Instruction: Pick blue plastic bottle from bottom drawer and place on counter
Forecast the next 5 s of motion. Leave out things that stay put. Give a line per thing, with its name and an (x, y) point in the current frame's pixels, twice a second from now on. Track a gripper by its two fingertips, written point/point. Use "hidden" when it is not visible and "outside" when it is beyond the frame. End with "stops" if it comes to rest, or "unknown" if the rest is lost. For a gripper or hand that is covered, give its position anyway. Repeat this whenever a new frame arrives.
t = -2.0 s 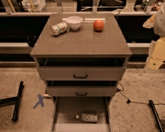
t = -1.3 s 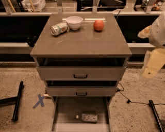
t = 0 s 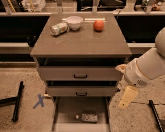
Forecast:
robot gripper: (116, 68)/(120, 109) (109, 77)/(111, 114) (105, 84)/(107, 119) (103, 89)/(106, 123) (101, 94)/(105, 127) (100, 97)/(104, 130) (102, 99)/(105, 129) (102, 102)/(104, 130) (100, 104)/(102, 131) (96, 106)/(98, 131) (93, 106)/(95, 129)

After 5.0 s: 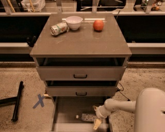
clear plastic bottle with blue label: (87, 118) (87, 118) (87, 118) (87, 118) (87, 118) (87, 118) (86, 121) (86, 121) (86, 121) (88, 118) (89, 117)
robot gripper: (93, 106)/(95, 129) (91, 106)/(92, 128) (89, 106)/(90, 128) (89, 108)/(90, 130) (87, 110)/(88, 131) (87, 111)/(86, 128) (85, 115)/(86, 126) (85, 115)/(86, 126) (85, 115)/(86, 126) (87, 113)/(87, 123) (87, 111)/(88, 122)

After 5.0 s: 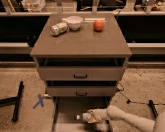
clear plastic bottle with blue label: (89, 117) (88, 118) (88, 120) (87, 117) (86, 113) (86, 110) (88, 104) (89, 99) (91, 94) (93, 87) (94, 80)
robot gripper: (87, 111)/(88, 122) (86, 113)/(87, 124) (85, 114)/(87, 126) (84, 111)/(86, 123) (84, 108)/(86, 120) (84, 104)/(87, 117) (85, 98)/(88, 111) (86, 93)/(88, 106) (88, 87)/(90, 100) (89, 81)/(92, 94) (91, 74)/(94, 87)

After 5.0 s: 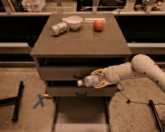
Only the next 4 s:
clear plastic bottle with blue label: (94, 80) (94, 75) (95, 69) (95, 65) (96, 57) (97, 48) (96, 42) (96, 41) (99, 40)
robot gripper: (91, 74)/(94, 87) (91, 68)/(95, 82) (91, 62)/(95, 77) (92, 57)/(95, 72) (93, 49)/(96, 64) (94, 40)/(97, 55) (93, 34)/(95, 48) (92, 30)/(94, 49) (93, 22)/(95, 54)

